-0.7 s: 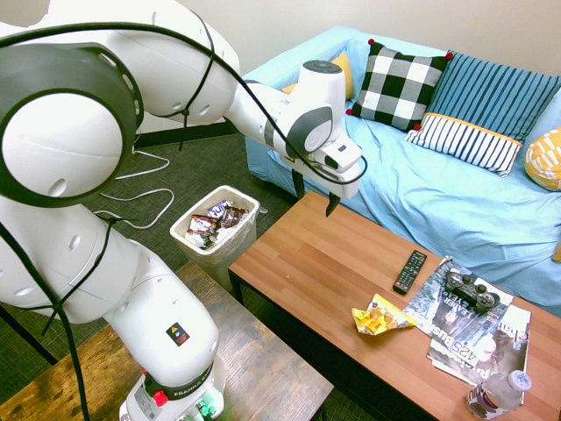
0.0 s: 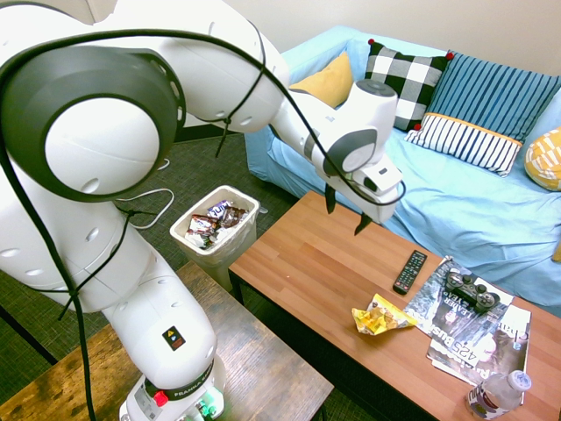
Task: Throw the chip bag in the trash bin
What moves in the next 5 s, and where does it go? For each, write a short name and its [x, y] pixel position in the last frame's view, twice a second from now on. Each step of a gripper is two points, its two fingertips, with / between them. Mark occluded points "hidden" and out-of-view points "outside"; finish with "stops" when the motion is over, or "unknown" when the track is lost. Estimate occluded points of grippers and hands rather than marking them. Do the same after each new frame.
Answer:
yellow chip bag: [382, 317] [382, 317] [382, 316] [381, 315] [381, 314] [384, 315] [385, 309] [381, 284] [354, 229] [312, 182] [259, 154]
gripper: [358, 232]/[334, 212] [394, 296]/[372, 271] [400, 327]/[381, 301] [395, 332]/[379, 305] [394, 331]/[380, 304] [392, 324]/[383, 306] [390, 317]/[386, 309] [387, 287]/[387, 287] [359, 227]/[359, 227] [314, 175]/[314, 175] [260, 151]/[260, 151]

